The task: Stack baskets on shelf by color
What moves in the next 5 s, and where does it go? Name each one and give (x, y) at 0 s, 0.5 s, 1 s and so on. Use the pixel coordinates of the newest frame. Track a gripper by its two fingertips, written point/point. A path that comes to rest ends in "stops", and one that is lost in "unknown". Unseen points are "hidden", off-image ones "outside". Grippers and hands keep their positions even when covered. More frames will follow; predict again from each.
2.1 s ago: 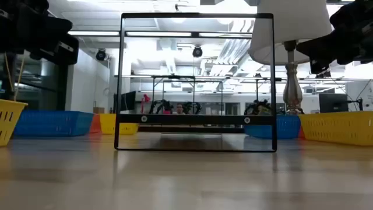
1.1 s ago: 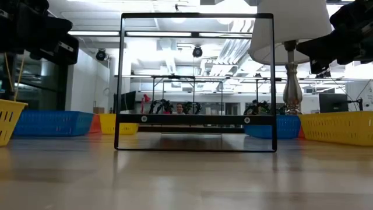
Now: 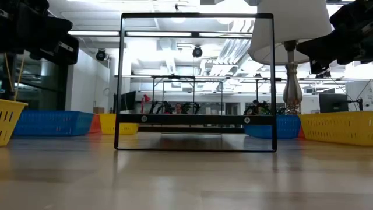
yellow plastic basket: (119, 124) (119, 124) (119, 124) (119, 124) (119, 124) (119, 124) (123, 110) (151, 73) (173, 75) (191, 87) (195, 94)
robot's left gripper: (71, 27)/(71, 26) (74, 26)/(74, 26) (91, 19)/(90, 18) (116, 69)/(117, 67) (125, 103)/(124, 105) (117, 116)/(116, 121) (118, 111)/(117, 112) (132, 64)/(132, 64) (162, 79)/(162, 79) (166, 100)/(165, 101) (175, 94)/(169, 98)

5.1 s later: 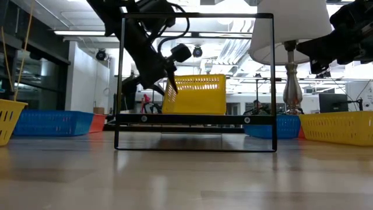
yellow plastic basket: (195, 96) (210, 104) (210, 105) (210, 105) (210, 105) (210, 105) (210, 105) (208, 105) (197, 105) (189, 106) (185, 106)
robot's left gripper: (176, 93)/(169, 97) (183, 83)/(176, 89) (183, 63)/(181, 69) (174, 18)/(174, 18) (142, 0)/(142, 0) outside (139, 6)/(139, 6) (139, 6)/(139, 6) (139, 9)/(139, 9) (138, 14)/(138, 14) (134, 65)/(134, 65)
robot's right gripper: (297, 48)/(297, 48) (297, 48)/(297, 48) (297, 48)/(297, 48) (297, 48)/(297, 48) (298, 29)/(298, 29) (279, 44)/(279, 44) (249, 88)/(249, 88) (227, 106)/(227, 106) (197, 107)/(197, 107) (178, 106)/(178, 106) (210, 79)/(210, 79)

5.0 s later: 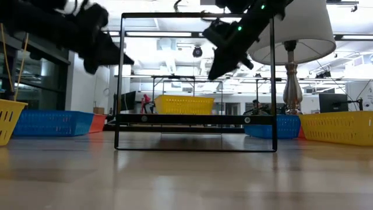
yellow plastic basket: (346, 128) (346, 128) (346, 128) (346, 128) (346, 128) (346, 128) (346, 128) (346, 128) (346, 128) (346, 128) (346, 113)
robot's left gripper: (134, 65)/(134, 65) (144, 104)/(144, 104) (154, 109)/(154, 109) (162, 111)/(162, 111) (163, 110)/(163, 110) (158, 109)/(158, 109) (145, 53)/(145, 53) (128, 5)/(128, 5) outside outside (124, 1)/(124, 1)
robot's right gripper: (210, 79)/(210, 79) (218, 99)/(218, 99) (214, 105)/(214, 105) (217, 107)/(217, 107) (221, 103)/(221, 103) (243, 90)/(243, 90) (289, 66)/(289, 66) (371, 48)/(371, 48) outside outside outside

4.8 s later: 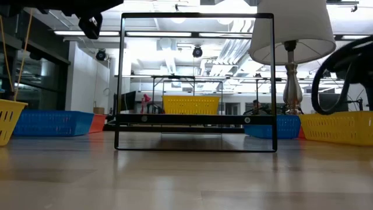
yellow plastic basket: (346, 128) (345, 91) (290, 55) (231, 58) (185, 63) (187, 76) (192, 83) (191, 96) stops
robot's left gripper: (124, 1)/(124, 1) (124, 1)/(124, 1) outside outside outside outside outside outside outside stops
robot's right gripper: outside outside (300, 59)/(300, 59) (226, 70)/(226, 70) (207, 69)/(207, 69) (212, 82)/(212, 82) (218, 84)/(217, 83) (219, 83)/(209, 77) (207, 73)/(206, 71) (194, 73)/(194, 73) (199, 78)/(199, 78)

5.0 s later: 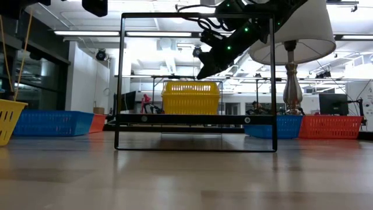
yellow plastic basket: (191, 96) (191, 103) stops
yellow plastic basket: (5, 122) (5, 122) (5, 122) (5, 122) (5, 122) (5, 122) (5, 122) (5, 122) (6, 121) (8, 120) (40, 81)
robot's left gripper: outside outside outside outside (126, 4)/(126, 3) (131, 39)/(128, 34) (38, 89)/(20, 81) (13, 112)/outside outside outside (59, 82)/(59, 82)
robot's right gripper: (199, 78)/(199, 78) (203, 83)/(203, 83) (205, 66)/(205, 66) (243, 64)/(243, 64) (251, 32)/(251, 32) (249, 37)/(249, 37) (249, 38)/(249, 38) (250, 43)/(250, 43) stops

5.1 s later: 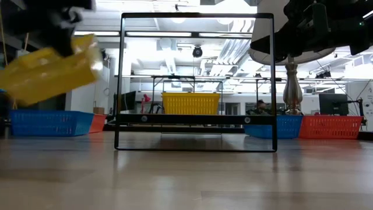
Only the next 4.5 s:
yellow plastic basket: (48, 71) (155, 45) (177, 60) (187, 80) (189, 92) (189, 93) (189, 93) (189, 93) (189, 94) (189, 101)
robot's left gripper: (77, 67)/(77, 67) (157, 44)/(157, 44) (186, 63)/(186, 63) (195, 79)/(195, 79) (196, 78)/(195, 79) (199, 70)/(200, 71) (221, 58)/(221, 58) (201, 57)/(201, 57) (193, 77)/(193, 77) (195, 44)/(195, 44)

